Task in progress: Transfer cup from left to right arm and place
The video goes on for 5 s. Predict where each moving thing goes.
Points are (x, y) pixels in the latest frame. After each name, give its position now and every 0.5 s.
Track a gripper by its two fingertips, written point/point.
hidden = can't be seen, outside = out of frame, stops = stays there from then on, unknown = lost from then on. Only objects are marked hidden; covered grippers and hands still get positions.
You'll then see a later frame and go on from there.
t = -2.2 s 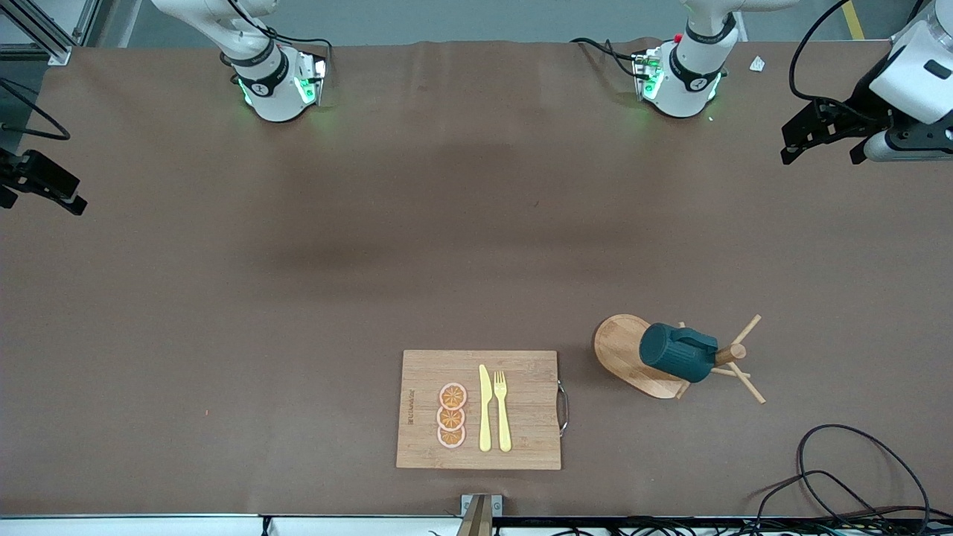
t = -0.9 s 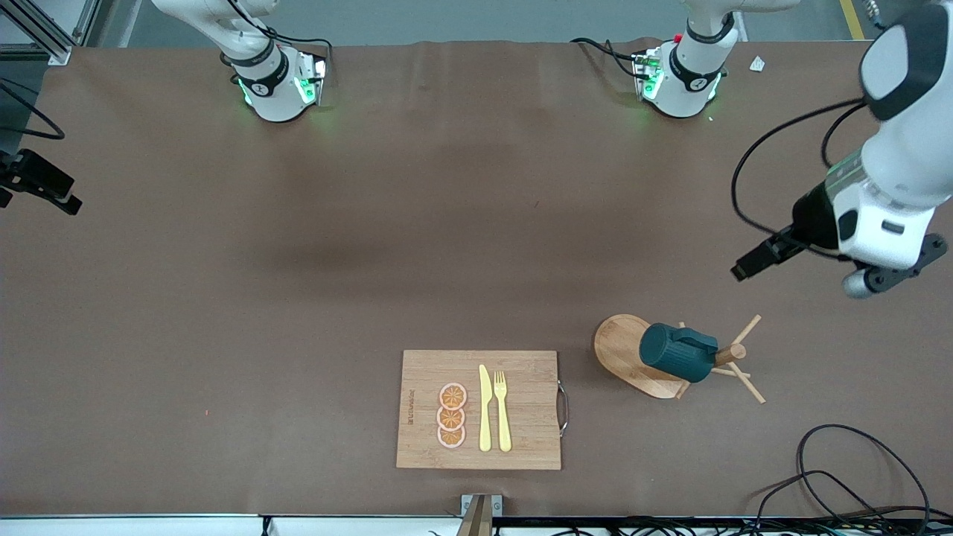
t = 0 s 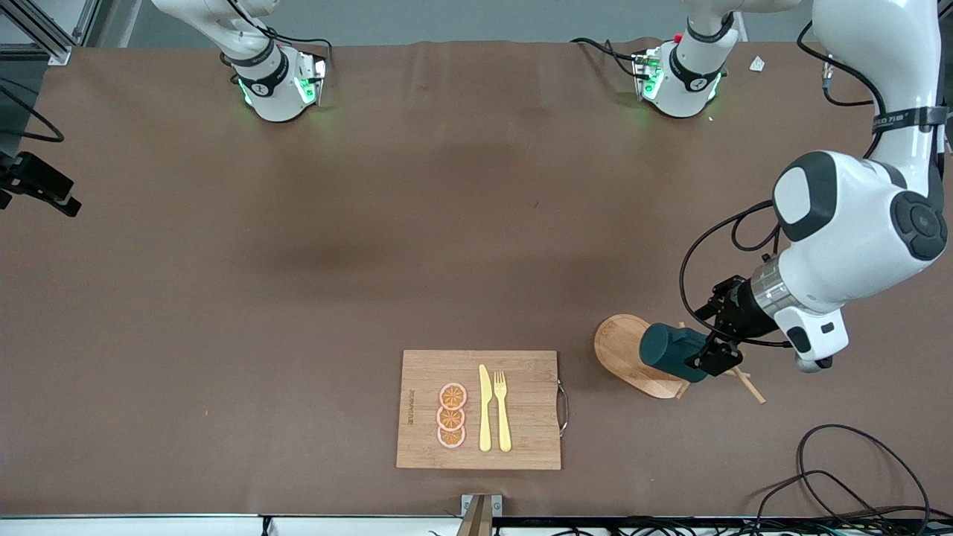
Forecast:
dark teal cup: (677, 351) (677, 351) (677, 351) (671, 350) (629, 333) (549, 296) (480, 285) (434, 280) (414, 271) (415, 266) (414, 264)
robot's left gripper: (690, 364)/(698, 319) (682, 368)/(687, 323) (678, 371)/(682, 327) (672, 369)/(676, 332) (626, 349)/(633, 312) (528, 295)/(548, 265) (451, 280)/(485, 266) (408, 267)/(443, 266) (401, 267)/(433, 271) (401, 253)/(432, 257) (390, 220)/(428, 218)

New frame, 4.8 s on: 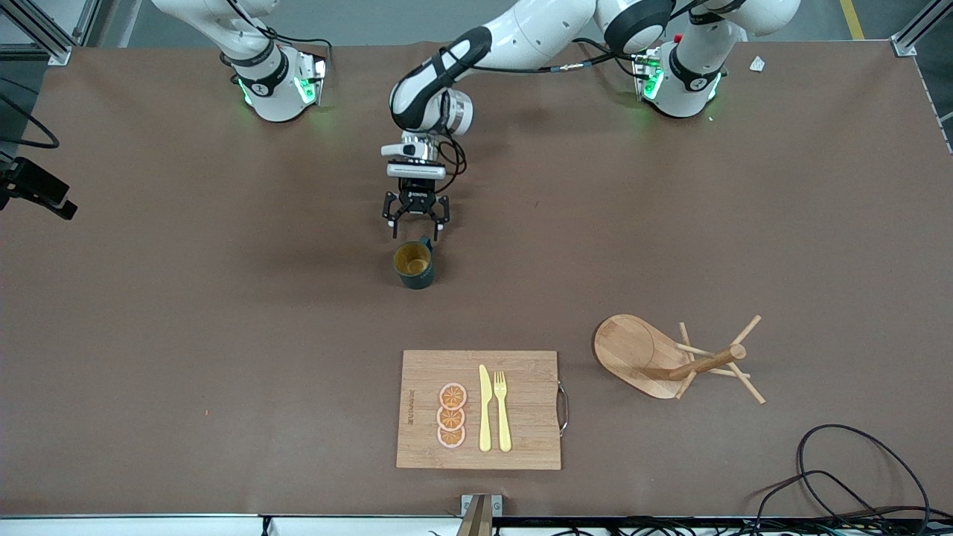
robot's left gripper: (396, 237)/(433, 239) (393, 192)/(432, 184) (428, 193)/(471, 174) (533, 237)/(581, 211) (671, 249)/(729, 228) (780, 227)/(847, 216) (815, 184)/(887, 181) (812, 166)/(882, 167) stops
robot's right gripper: (6, 204)/(70, 213) (6, 204)/(70, 213) (6, 204)/(70, 213) (7, 204)/(71, 213) (7, 204)/(71, 213) (18, 209)/(81, 217) (127, 264)/(182, 266) (272, 270)/(317, 286) (388, 280)/(422, 303) (409, 272)/(441, 295) (414, 262)/(444, 285)

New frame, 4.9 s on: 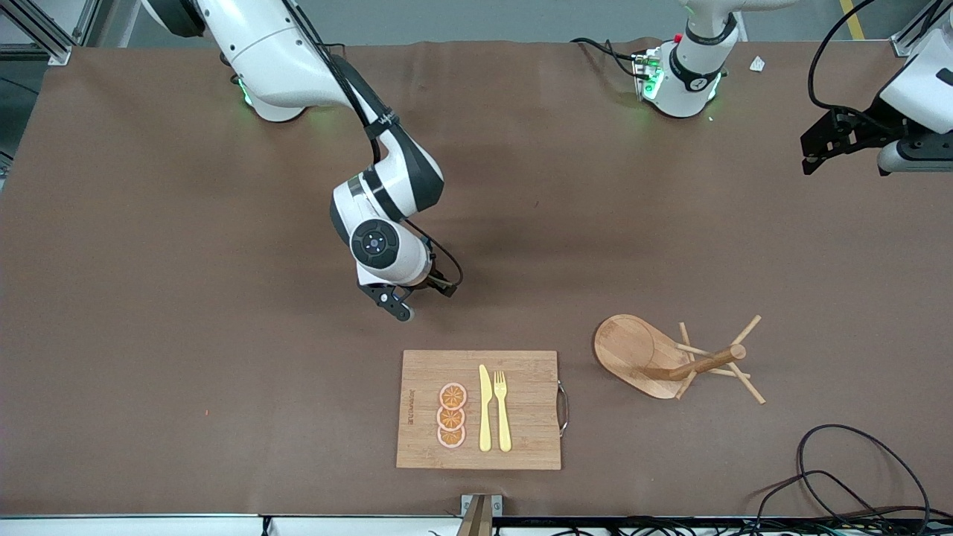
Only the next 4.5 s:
robot's right gripper: (414, 263)/(444, 286) (417, 268)/(427, 274) (381, 287)/(383, 288) (251, 324)/(253, 324) (198, 338)/(200, 337) (189, 349)/(210, 341) (119, 359)/(173, 346) (61, 289)/(121, 290) (49, 235)/(109, 239) (19, 231)/(88, 236)

